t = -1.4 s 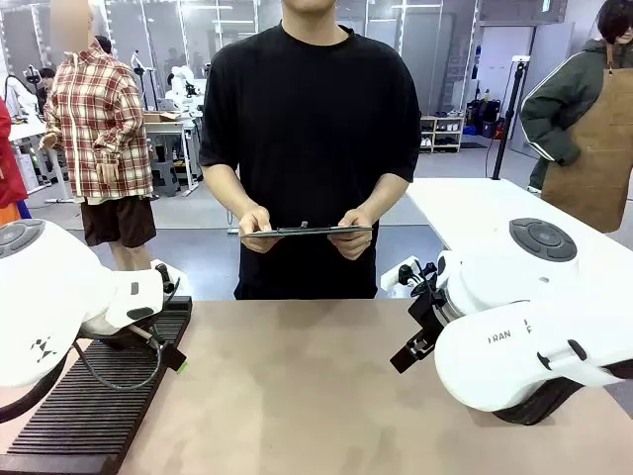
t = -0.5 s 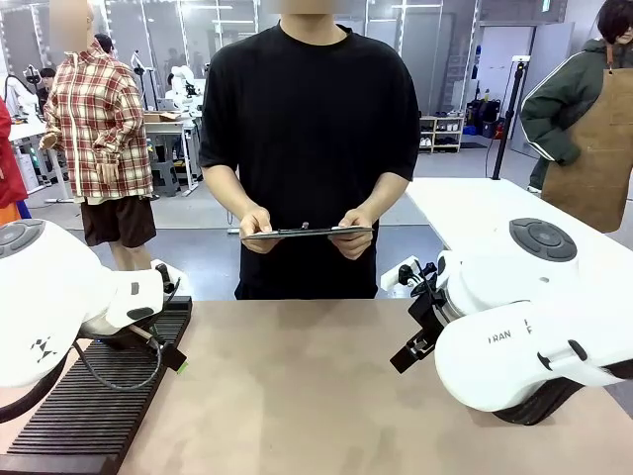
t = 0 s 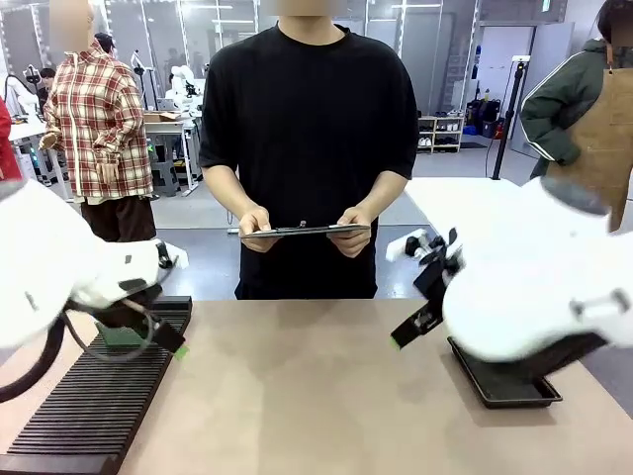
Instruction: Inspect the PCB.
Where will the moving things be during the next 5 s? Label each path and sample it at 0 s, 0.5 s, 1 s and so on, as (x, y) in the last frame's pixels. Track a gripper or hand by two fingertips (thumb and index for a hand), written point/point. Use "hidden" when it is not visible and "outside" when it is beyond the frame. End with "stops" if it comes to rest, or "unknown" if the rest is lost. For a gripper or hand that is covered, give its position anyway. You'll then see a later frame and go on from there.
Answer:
clipboard with paper: (305, 231) (304, 226) (302, 222) (303, 218) (303, 216) (301, 216) (308, 219) (315, 222) stops
pink pen: (303, 224) (301, 219) (300, 214) (301, 210) (301, 207) (300, 207) (306, 211) (312, 214) stops
hand on the left: (267, 230)/(265, 238) (268, 224)/(267, 234) (269, 219)/(268, 229) (269, 215)/(270, 226) (266, 213)/(270, 225) (264, 213)/(269, 225) (270, 217)/(273, 228) (276, 220)/(278, 231) stops
hand on the right: (339, 223)/(328, 235) (338, 219)/(327, 231) (338, 215)/(325, 228) (339, 211)/(325, 224) (340, 208)/(325, 223) (338, 208)/(322, 224) (341, 212)/(327, 226) (346, 216)/(332, 228) stops
robot's left gripper: (183, 352)/(151, 332) (107, 295)/(91, 295) outside outside outside outside outside (29, 276)/(47, 234) (33, 277)/(56, 235) (47, 293)/(69, 253) (75, 320)/(94, 281)
robot's right gripper: (429, 321)/(395, 344) (494, 297)/(474, 302) (601, 295)/(600, 273) outside stops

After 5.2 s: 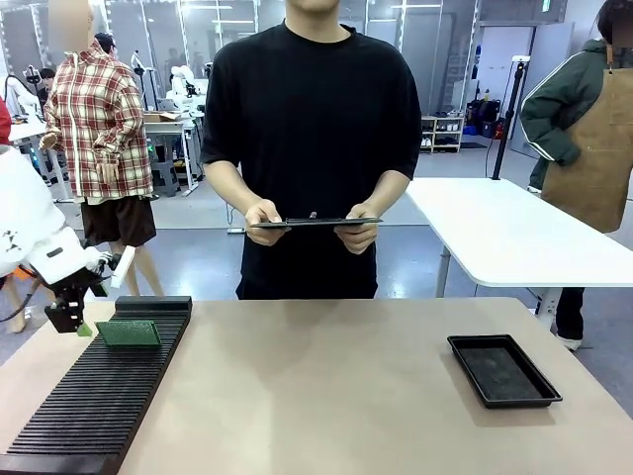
green circuit board: (129, 333) (129, 333) (129, 333) (129, 333) (129, 332) (129, 332) (130, 331) (132, 322) (141, 285) (171, 257) (199, 249)
robot's left gripper: (85, 333)/(102, 296) (88, 346)/(103, 311) (96, 348)/(109, 319) (103, 350)/(112, 330) (108, 340)/(109, 337) (108, 337)/(109, 336) (109, 337)/(109, 336) (107, 326)/(108, 325) (120, 296)/(120, 295) (166, 278)/(166, 278) (201, 267)/(201, 268)

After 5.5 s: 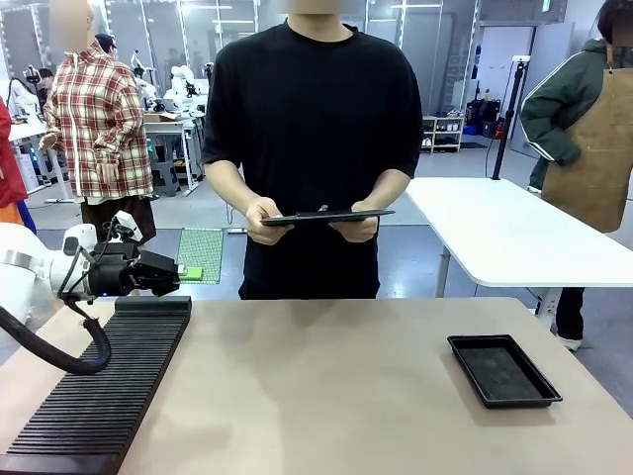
green circuit board: (200, 255) (200, 255) (200, 255) (200, 255) (200, 255) (200, 255) (201, 254) (208, 248) (223, 232) (269, 172) (292, 161)
clipboard with paper: (323, 218) (325, 220) (326, 223) (327, 227) (323, 227) (319, 226) (317, 226) (318, 230) (321, 234) (334, 237) (322, 229)
pink pen: (323, 209) (324, 212) (325, 215) (325, 221) (321, 221) (318, 221) (316, 223) (317, 228) (320, 233) (333, 236) (318, 227)
hand on the left: (280, 216)/(283, 227) (278, 216)/(283, 229) (261, 209)/(272, 231) (249, 206)/(258, 225) (229, 215)/(239, 226) (210, 225)/(220, 227) (195, 231)/(206, 227) (203, 225)/(212, 221) (216, 209)/(225, 210) (254, 158)/(263, 178) (276, 149)/(283, 165)
hand on the right: (353, 209)/(331, 224) (353, 213)/(335, 226) (356, 217)/(342, 228) (360, 220)/(351, 233) (355, 218)/(348, 233) (349, 216)/(345, 233) (346, 215)/(343, 233) (349, 219)/(348, 236) (353, 223)/(355, 239) (364, 226)/(368, 241) (356, 220)/(355, 237)
robot's left gripper: (203, 273)/(203, 274) (203, 273)/(203, 273) (203, 273)/(203, 273) (203, 273)/(203, 273) (203, 273)/(203, 273) (203, 273)/(203, 273) (203, 272)/(203, 273) (201, 268)/(204, 277) (200, 268)/(203, 280) (192, 265)/(199, 285) (191, 265)/(199, 286)

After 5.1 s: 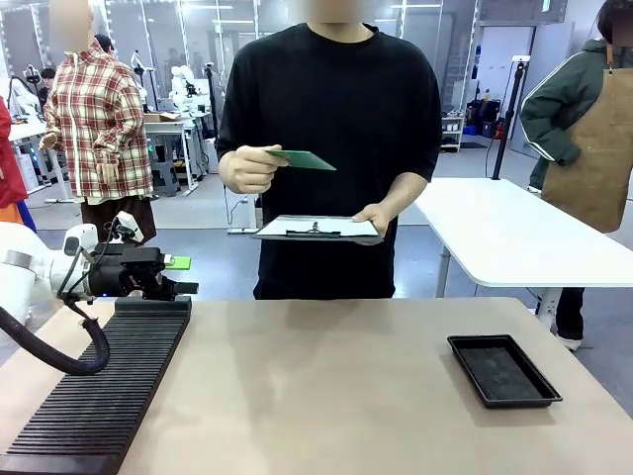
green circuit board: (297, 159) (318, 157) (322, 161) (322, 165) (322, 169) (316, 176) (312, 182) (306, 176) (305, 170) (321, 179) (345, 192)
clipboard with paper: (319, 228) (323, 226) (324, 226) (322, 227) (320, 227) (315, 229) (311, 234) (317, 244) (324, 249) (326, 247) (336, 242)
pink pen: (315, 226) (319, 223) (320, 224) (319, 225) (317, 226) (313, 228) (310, 233) (316, 243) (323, 249) (325, 246) (335, 241)
hand on the left: (280, 147)/(287, 162) (296, 145)/(303, 161) (301, 149)/(307, 164) (301, 156)/(309, 169) (301, 163)/(311, 175) (294, 169)/(306, 182) (289, 178)/(301, 188) (279, 181)/(293, 190) (279, 180)/(297, 189) (302, 183)/(323, 190) (332, 193)/(350, 199)
hand on the right: (354, 219)/(352, 237) (356, 216)/(354, 235) (356, 216)/(354, 236) (354, 217)/(352, 237) (351, 218)/(350, 237) (346, 219)/(348, 237) (344, 220)/(346, 239) (347, 225)/(351, 242) (350, 229)/(355, 244) (352, 230)/(357, 245) (364, 230)/(367, 245)
robot's left gripper: (191, 265)/(199, 286) (191, 265)/(199, 286) (144, 246)/(155, 270) outside outside outside stops

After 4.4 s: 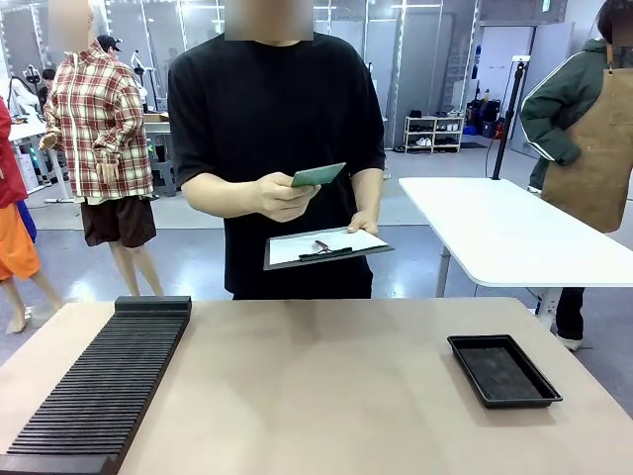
green circuit board: (316, 176) (340, 190) (364, 203) (377, 209) (382, 210) (396, 212) (398, 220) (398, 229) (398, 228) stops
clipboard with paper: (324, 247) (334, 243) (343, 239) (351, 237) (357, 237) (361, 237) (362, 240) stops
pink pen: (322, 246) (333, 242) (343, 238) (350, 236) (356, 236) (360, 237) (361, 240) stops
hand on the left: (296, 181)/(318, 188) (326, 191)/(345, 197) (357, 202)/(372, 207) (371, 206)/(384, 211) (374, 206)/(387, 212) (379, 208)/(391, 216) (381, 214)/(388, 225) (381, 222)/(385, 233) (382, 221)/(385, 233) (382, 218)/(385, 231) (382, 215)/(383, 229)
hand on the right: (350, 230)/(355, 244) (362, 230)/(365, 245) (373, 230)/(376, 246) (380, 229)/(381, 247) (384, 229)/(384, 248) (387, 230)/(387, 249) stops
robot's right gripper: outside outside outside outside (608, 230)/(622, 162) (496, 234)/(490, 167) (426, 246)/(418, 181) (401, 253)/(395, 190) (389, 234)/(387, 208) (385, 225)/(385, 217) (386, 225)/(386, 223)

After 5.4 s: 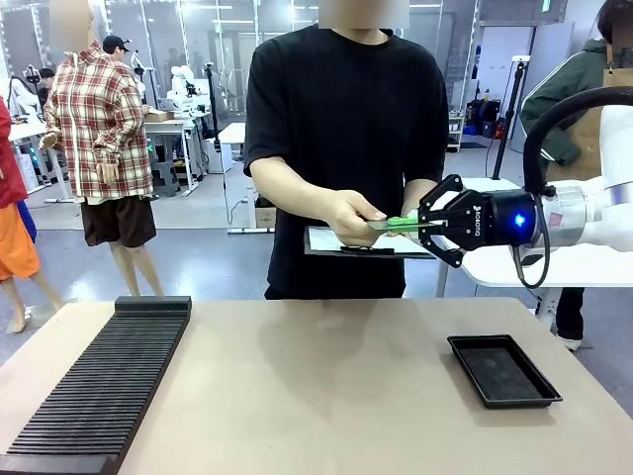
green circuit board: (404, 226) (403, 226) (403, 226) (403, 226) (403, 226) (403, 226) (403, 226) (421, 241) (484, 275) (505, 325) (502, 342)
clipboard with paper: (364, 242) (364, 242) (364, 242) (362, 243) (356, 245) (345, 246) (335, 248) (327, 234) (319, 224) (318, 218) (321, 213)
pink pen: (363, 242) (363, 242) (363, 242) (361, 243) (354, 245) (344, 245) (333, 247) (324, 228) (311, 212) (310, 191) (326, 175)
hand on the left: (384, 217)/(385, 231) (383, 217)/(384, 231) (383, 217)/(384, 231) (381, 208)/(383, 231) (368, 195)/(373, 232) (345, 197)/(349, 234) (318, 185)/(323, 204) (325, 208)/(317, 221) (318, 212)/(305, 216) (312, 187)/(308, 193) (325, 166)/(330, 176)
hand on the right: (389, 234)/(392, 249) (388, 234)/(391, 249) (387, 234)/(390, 249) (384, 234)/(388, 249) (377, 233)/(381, 248) (367, 230)/(372, 246) (359, 231)/(364, 245) (355, 222)/(350, 235) (361, 215)/(345, 228) (365, 211)/(347, 224) (359, 209)/(344, 219)
robot's right gripper: (388, 225)/(388, 224) (387, 226)/(387, 224) (387, 226)/(387, 224) (387, 226)/(387, 224) (387, 226)/(387, 224) (387, 226)/(387, 224) (387, 226)/(387, 224) (408, 252)/(408, 251) (491, 283)/(491, 282) (495, 344)/(494, 343) (498, 361)/(497, 360)

